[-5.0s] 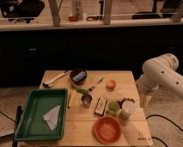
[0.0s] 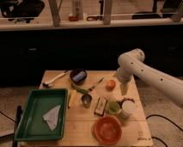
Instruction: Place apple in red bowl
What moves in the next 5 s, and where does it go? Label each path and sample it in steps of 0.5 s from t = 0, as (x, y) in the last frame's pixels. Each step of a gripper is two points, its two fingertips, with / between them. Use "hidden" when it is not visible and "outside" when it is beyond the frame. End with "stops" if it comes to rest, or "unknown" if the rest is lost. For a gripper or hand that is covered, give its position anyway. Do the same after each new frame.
robot's right gripper: (123, 94)/(114, 78) (122, 93)/(113, 78) (121, 92)/(112, 77) (121, 91)/(112, 76) (121, 90)/(112, 76) (121, 90)/(111, 76) (121, 89)/(111, 76) (122, 89)/(111, 76) stops

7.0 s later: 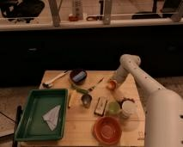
red-yellow apple: (112, 85) (112, 85) (113, 86) (114, 86) (114, 87) (115, 87) (116, 88) (115, 92) (115, 97) (115, 102) (114, 107)
robot's right gripper: (113, 89)/(111, 86) (113, 88)/(112, 87) (114, 86)/(113, 85) (113, 83)/(113, 82) (113, 83)/(112, 83) (113, 86)/(112, 85) (113, 89)/(112, 88) (113, 93)/(112, 93) (113, 100)/(112, 99) (114, 107)/(112, 106) (114, 113)/(113, 113)

